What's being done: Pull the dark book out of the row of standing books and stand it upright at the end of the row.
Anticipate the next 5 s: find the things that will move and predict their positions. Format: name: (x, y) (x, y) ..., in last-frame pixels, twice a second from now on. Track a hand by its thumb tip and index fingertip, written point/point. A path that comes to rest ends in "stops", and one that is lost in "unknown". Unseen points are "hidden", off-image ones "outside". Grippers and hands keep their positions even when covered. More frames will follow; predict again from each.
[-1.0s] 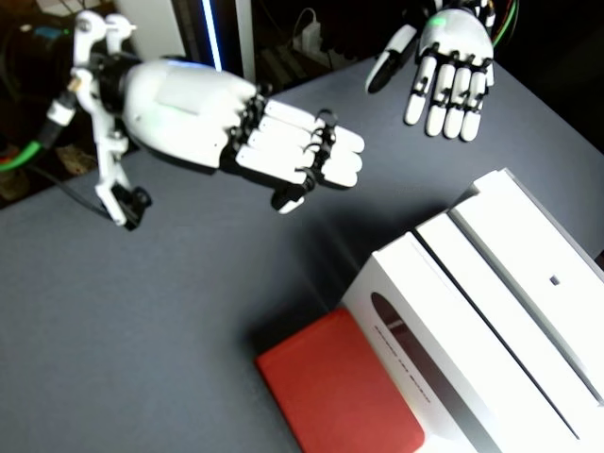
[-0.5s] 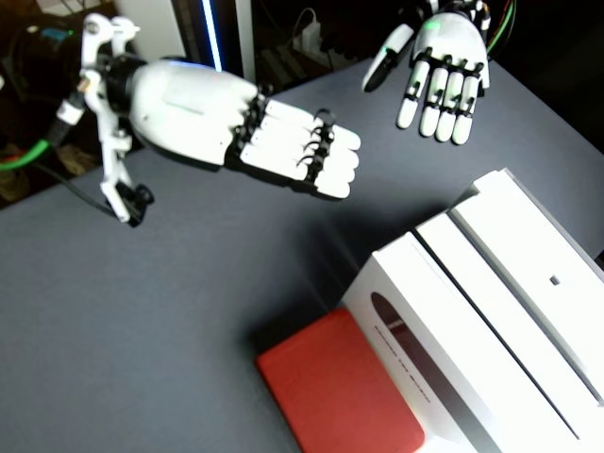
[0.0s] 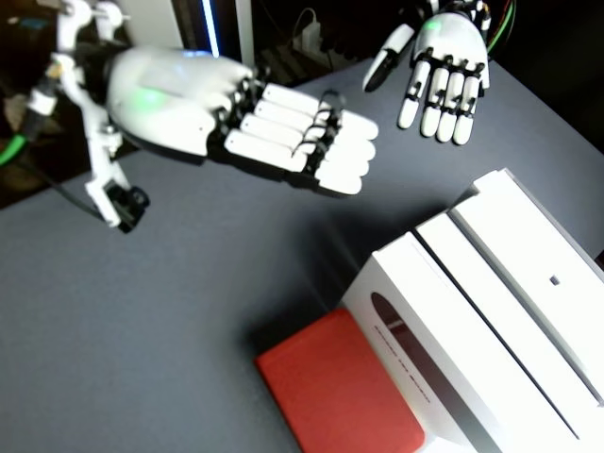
dark hardcover book: (468, 334) (468, 334) (468, 334) (468, 334) (468, 334) (468, 334) (468, 334) (466, 333) (444, 307) (444, 283) (432, 267)
left robot hand: (300, 162)/(375, 130) (373, 179)/(481, 142) (385, 233)/(506, 235) (379, 218)/(492, 218) (355, 173)/(447, 157) (358, 182)/(456, 170) (379, 228)/(500, 231) (382, 231)/(500, 236) (382, 193)/(494, 179) (357, 160)/(443, 143) (342, 149)/(422, 132)
right robot hand: (367, 90)/(403, 126) (372, 89)/(411, 126) (372, 92)/(407, 129) (371, 92)/(408, 129) (375, 92)/(414, 128) (377, 92)/(417, 128) (378, 93)/(417, 129) (379, 93)/(418, 130) stops

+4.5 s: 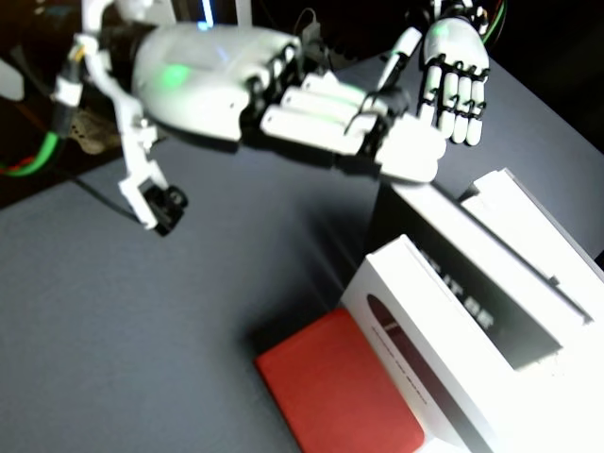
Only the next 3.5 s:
dark hardcover book: (444, 283) (432, 267) (421, 251) (405, 236) (374, 227) (343, 219) (330, 215) (330, 215)
left robot hand: (357, 160)/(443, 143) (342, 149)/(422, 132) (328, 137)/(402, 121) (310, 122)/(380, 105) (279, 97)/(352, 70) (248, 71)/(325, 35) (224, 61)/(301, 17) (203, 61)/(279, 11)
right robot hand: (380, 92)/(422, 128) (381, 92)/(422, 128) (381, 92)/(422, 128) (381, 91)/(422, 127) (382, 91)/(424, 127) (382, 91)/(426, 127) (390, 81)/(441, 112) (402, 64)/(466, 86)

